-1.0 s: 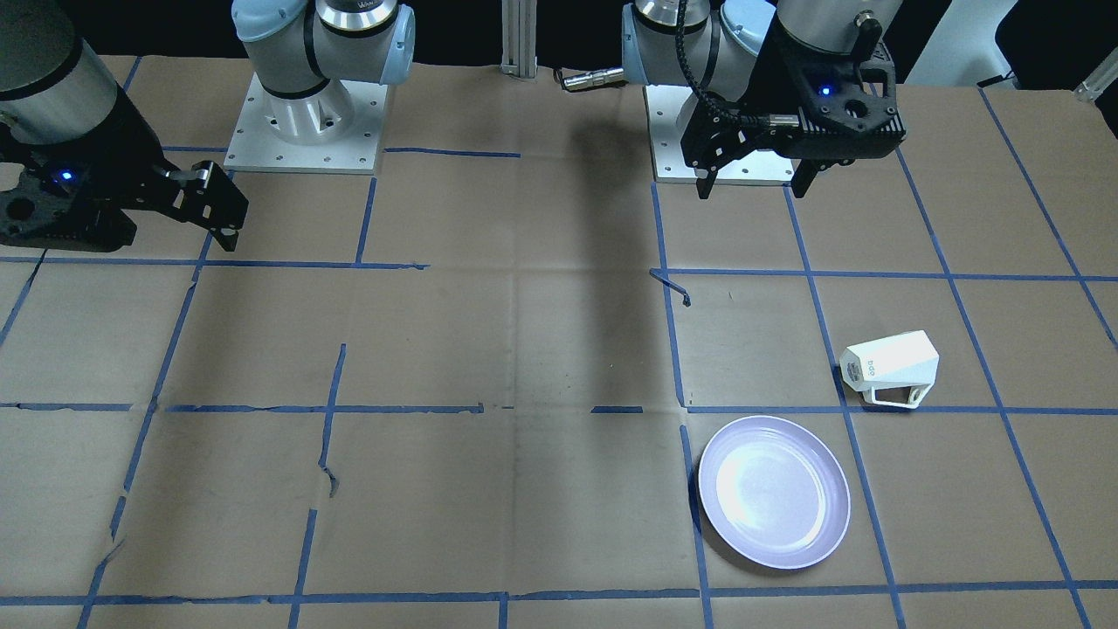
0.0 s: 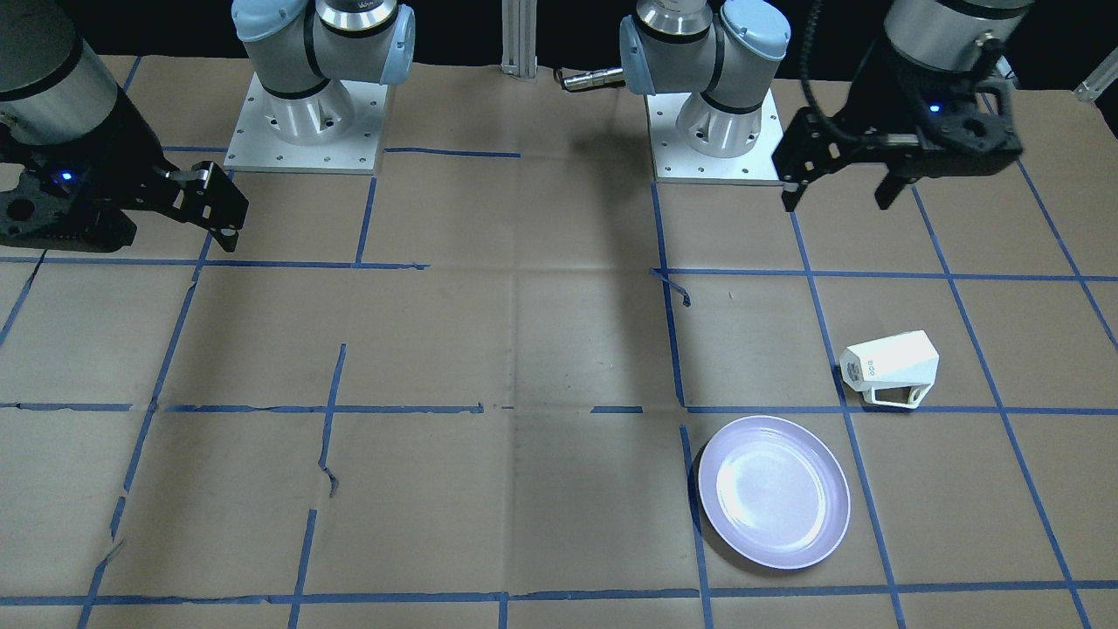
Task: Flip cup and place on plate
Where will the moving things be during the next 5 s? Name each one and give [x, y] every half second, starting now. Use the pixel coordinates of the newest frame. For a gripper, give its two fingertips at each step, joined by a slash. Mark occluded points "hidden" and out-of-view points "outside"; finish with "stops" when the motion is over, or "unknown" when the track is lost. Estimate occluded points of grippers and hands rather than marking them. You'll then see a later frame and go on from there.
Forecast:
white faceted cup: [891, 365] [891, 365] [891, 365] [891, 365] [891, 365] [891, 365] [891, 365] [891, 365] [916, 343] [949, 314] [983, 284]
robot's left gripper: [872, 205]/[788, 207] [1060, 210]/[978, 207] outside/[1068, 195] [1108, 279]/[1058, 259] [1021, 353]/[1007, 326] [942, 367]/[951, 336] [918, 361]/[940, 333] [912, 362]/[932, 341] [918, 352]/[919, 350] [975, 315]/[976, 313] [1018, 266]/[1019, 264]

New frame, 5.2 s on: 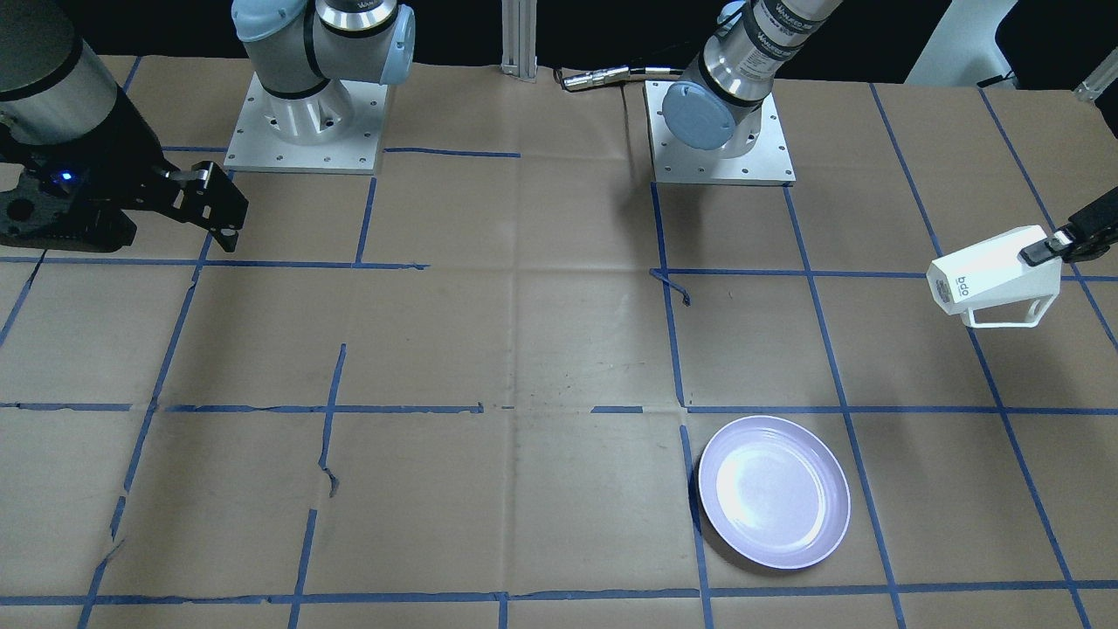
white faceted cup: [994, 274] [941, 326] [888, 377] [837, 424] [795, 457] [790, 463] [794, 454] stops
robot's left gripper: [1021, 264]/[1021, 262] [982, 318]/[980, 317] [893, 375]/[889, 374] [806, 406]/[802, 406] [767, 442]/[764, 442] [764, 450]/[761, 450] [779, 458]/[759, 456] [818, 419]/[750, 414] [780, 311]/[706, 309] [782, 233]/[699, 228] [780, 223]/[697, 218]

